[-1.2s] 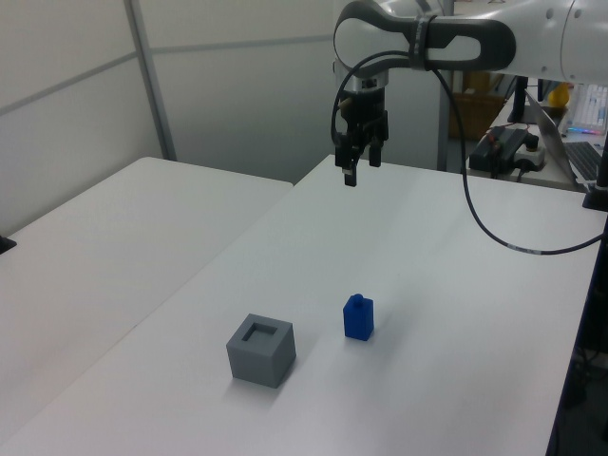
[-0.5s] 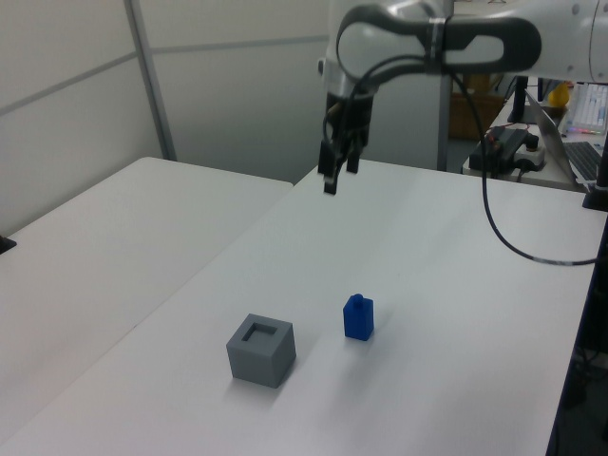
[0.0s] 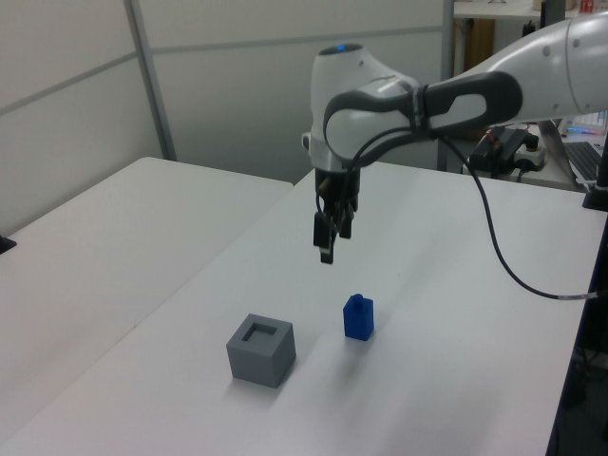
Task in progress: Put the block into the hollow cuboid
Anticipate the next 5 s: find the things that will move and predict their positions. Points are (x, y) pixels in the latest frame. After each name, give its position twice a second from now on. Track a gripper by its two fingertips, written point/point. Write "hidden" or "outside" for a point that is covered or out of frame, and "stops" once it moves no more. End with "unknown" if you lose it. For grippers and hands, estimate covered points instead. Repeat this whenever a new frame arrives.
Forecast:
blue block: (358, 317) (358, 317) (358, 317) (358, 317) (358, 319) (321, 288) (266, 269) (257, 308) (265, 318) stops
gripper: (344, 239)/(327, 262) (357, 275)/(341, 301) (361, 284)/(349, 310) (364, 295)/(354, 321) (363, 303)/(358, 319) (330, 263)/(321, 277) (280, 254)/(266, 266) (271, 295)/(257, 309) (276, 300)/(263, 313) (281, 294)/(260, 316) (303, 242)/(280, 268)

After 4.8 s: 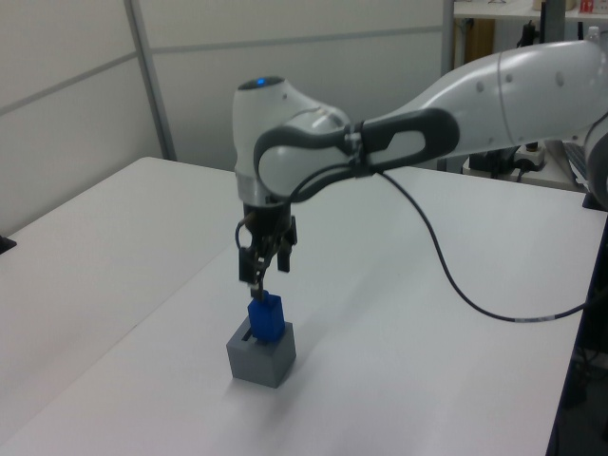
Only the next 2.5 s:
gripper: (283, 271)/(258, 297) (334, 208)/(314, 234) (351, 196)/(331, 220) (360, 191)/(340, 215) (363, 188)/(342, 211) (369, 184)/(349, 206)

